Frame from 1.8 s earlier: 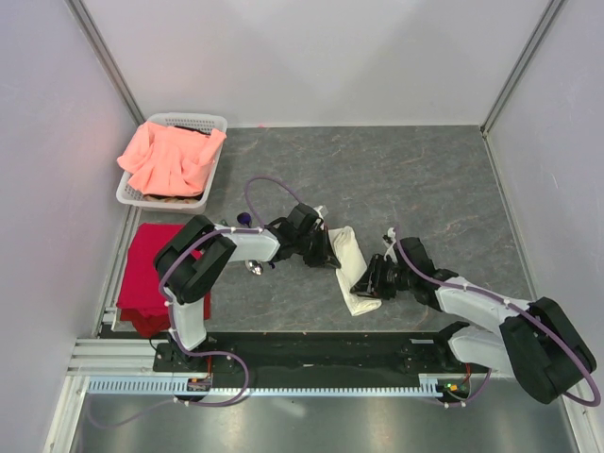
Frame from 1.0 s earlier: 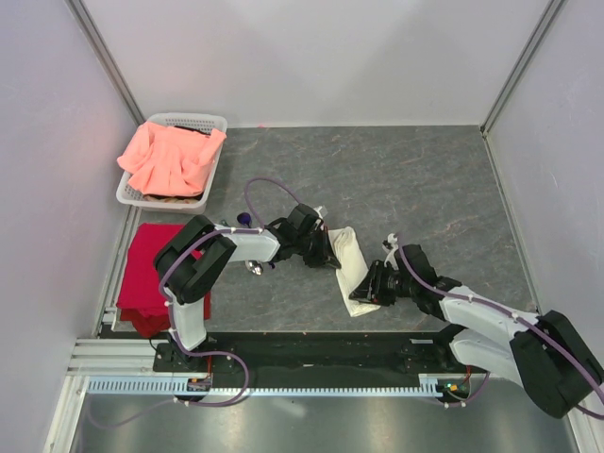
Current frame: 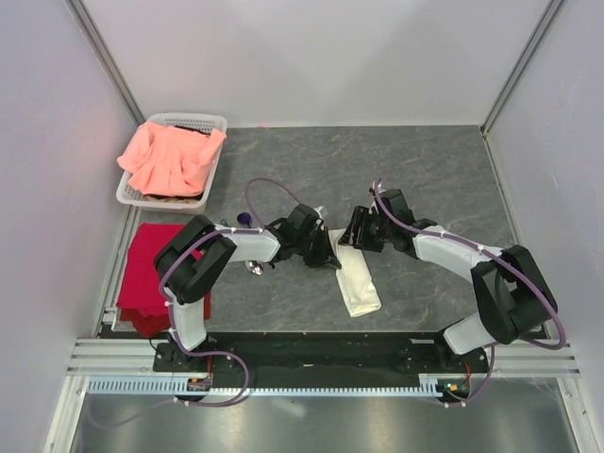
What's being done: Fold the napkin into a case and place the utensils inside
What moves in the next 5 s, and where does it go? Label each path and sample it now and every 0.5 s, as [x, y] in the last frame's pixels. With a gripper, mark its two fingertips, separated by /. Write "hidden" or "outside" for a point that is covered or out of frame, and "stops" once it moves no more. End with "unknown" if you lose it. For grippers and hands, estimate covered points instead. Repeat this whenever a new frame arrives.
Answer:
robot's left gripper: [340, 267]/[340, 267] [340, 267]/[340, 267] [338, 267]/[341, 267] [326, 249]/[330, 248] [327, 235]/[333, 236] [328, 239]/[333, 240] [330, 239]/[330, 239] stops
robot's right gripper: [340, 242]/[354, 245] [342, 236]/[351, 238] [345, 236]/[345, 236] [346, 234]/[346, 234] [345, 235]/[345, 235] [344, 235]/[344, 235] [342, 237]/[342, 237] [332, 243]/[332, 243] [328, 245]/[328, 245] [331, 243]/[337, 245] [333, 244]/[339, 246]

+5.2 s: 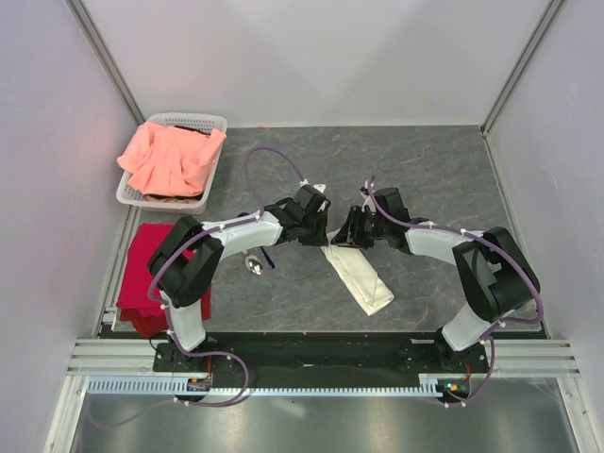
robot's right gripper: [333, 242]/[339, 244] [333, 241]/[334, 241] [328, 246]/[328, 246] [326, 247]/[328, 248] [332, 239]/[338, 241] [323, 243]/[323, 243] [331, 238]/[334, 239] [322, 248]/[322, 248] [333, 241]/[333, 241] [332, 250]/[332, 250] [335, 249]/[335, 249]

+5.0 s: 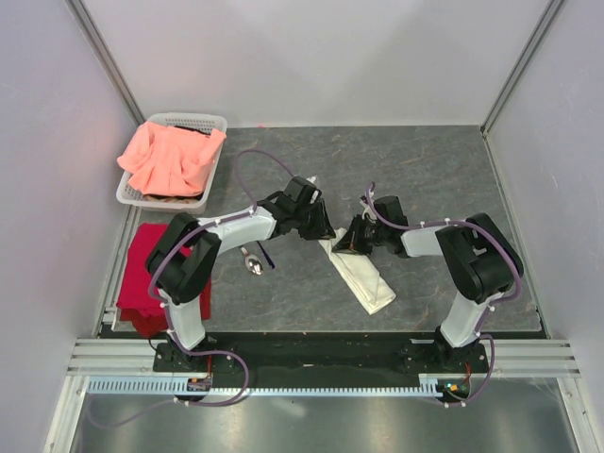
robot's left gripper: [330, 237]/[335, 236] [330, 229]/[330, 229] [327, 236]/[327, 236] [331, 235]/[331, 235] [332, 238]/[332, 238] [337, 242]/[337, 242] [338, 241]/[342, 240] [346, 260]/[346, 260] [341, 256]/[349, 255] [331, 237]/[339, 237] [327, 242]/[334, 242]
robot's right gripper: [334, 249]/[334, 249] [339, 244]/[339, 244] [336, 242]/[336, 242] [332, 240]/[332, 240] [339, 239]/[339, 239] [334, 251]/[334, 251] [350, 258]/[356, 259] [352, 296]/[353, 296] [353, 291]/[355, 292] [338, 245]/[346, 247] [334, 244]/[340, 246]

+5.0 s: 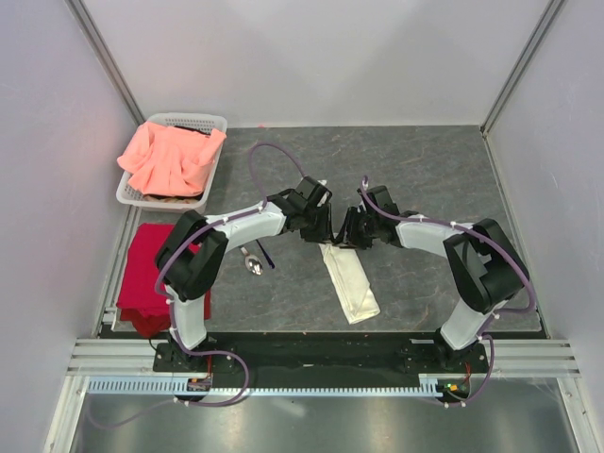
white cloth napkin: [349, 278] [349, 277] [348, 277] [348, 277] [347, 277] [342, 277] [321, 282] [299, 289] [306, 288] [314, 284] [314, 284]
robot's left gripper: [327, 242]/[334, 242] [330, 243]/[330, 243] [316, 230]/[319, 229] [301, 229]/[304, 228] [299, 237]/[302, 237] [294, 239]/[297, 239] [283, 236]/[286, 235] [267, 232]/[270, 230] [270, 240]/[272, 239] [294, 255]/[296, 254] [302, 251]/[303, 251]
robot's right gripper: [334, 244]/[340, 245] [333, 242]/[335, 243] [336, 247]/[341, 247] [329, 263]/[344, 261] [325, 270]/[339, 265] [326, 269]/[333, 266] [321, 270]/[321, 270] [289, 274]/[289, 274] [299, 275]/[299, 275] [326, 249]/[342, 250] [335, 301]/[340, 300]

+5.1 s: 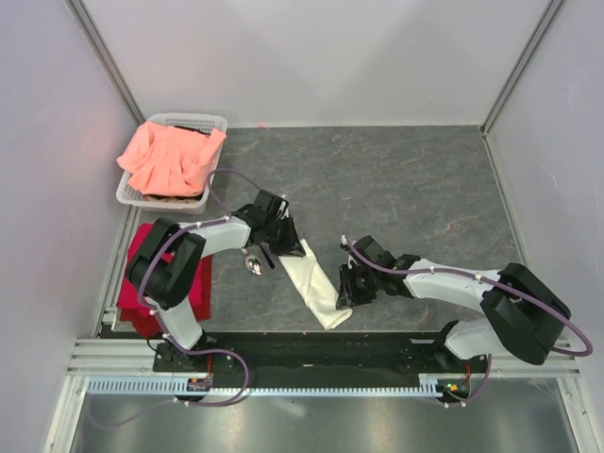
white cloth napkin: [314, 284] [315, 274] [317, 264] [317, 261] [318, 263] [318, 261] [317, 235] [320, 203] [321, 201] [329, 221] [337, 251]
robot's left gripper: [303, 253]/[304, 253] [322, 228]/[323, 228] [304, 215]/[312, 213] [307, 262]/[307, 262] [313, 294]/[313, 294] [309, 300]/[309, 300] [318, 271]/[318, 271] [320, 226]/[320, 226] [312, 215]/[318, 213] [300, 222]/[306, 219] [295, 235]/[301, 233]
robot's right gripper: [338, 306]/[342, 306] [330, 291]/[336, 290] [319, 286]/[328, 285] [317, 291]/[323, 291] [320, 293]/[325, 293] [322, 303]/[325, 303] [324, 269]/[327, 270] [327, 226]/[330, 226] [329, 225]/[333, 225] [345, 247]/[350, 248] [320, 283]/[327, 285]

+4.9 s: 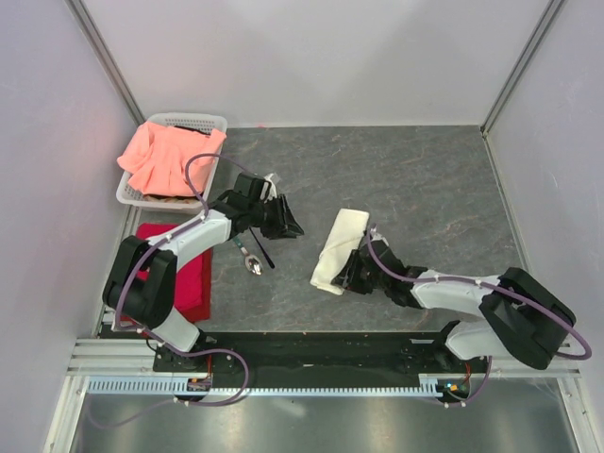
white cloth napkin: [341, 251] [328, 251] [327, 251] [344, 246] [376, 253] [398, 264] [408, 270] stops
purple spoon: [257, 240] [257, 240] [257, 240] [257, 240] [257, 240] [257, 240] [257, 240] [267, 238] [306, 242] [336, 241] [339, 230]
robot's left gripper: [297, 235]/[303, 232] [280, 218]/[285, 215] [272, 216]/[278, 213] [276, 217]/[282, 214] [279, 221]/[284, 218] [259, 230]/[271, 223] [250, 233]/[261, 227] [260, 227]/[260, 227] [323, 225]/[323, 225] [338, 234]/[338, 234] [316, 224]/[322, 229]
robot's right gripper: [333, 281]/[339, 283] [296, 249]/[313, 247] [326, 244]/[334, 240] [342, 245]/[347, 244] [401, 261]/[405, 264] [397, 264]/[413, 274] [392, 237]/[414, 245] [389, 241]/[413, 247] [346, 259]/[363, 257] [322, 278]/[328, 273] [328, 263]/[328, 263]

